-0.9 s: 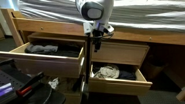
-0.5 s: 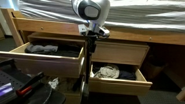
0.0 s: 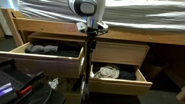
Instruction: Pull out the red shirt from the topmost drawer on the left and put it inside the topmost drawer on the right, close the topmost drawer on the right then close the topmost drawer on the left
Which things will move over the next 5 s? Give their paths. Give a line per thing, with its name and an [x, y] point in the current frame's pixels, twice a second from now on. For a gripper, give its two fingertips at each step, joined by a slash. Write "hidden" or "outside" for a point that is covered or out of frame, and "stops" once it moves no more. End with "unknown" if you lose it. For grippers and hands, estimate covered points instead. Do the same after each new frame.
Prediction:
wooden drawer with gray and black clothes: [48, 59] [48, 59] [48, 58] [49, 58] [49, 57] [49, 57] [50, 56] [51, 55] [52, 53] [53, 52] [55, 50]
black robot gripper: [91, 52]/[94, 49] [85, 59]/[87, 56] [81, 61]/[82, 58] [77, 63]/[76, 59] [76, 64]/[73, 60] [78, 63]/[76, 60] [78, 63]/[77, 60] [76, 63]/[76, 60] [78, 62]/[76, 60] [80, 61]/[77, 60] [82, 55]/[81, 53]

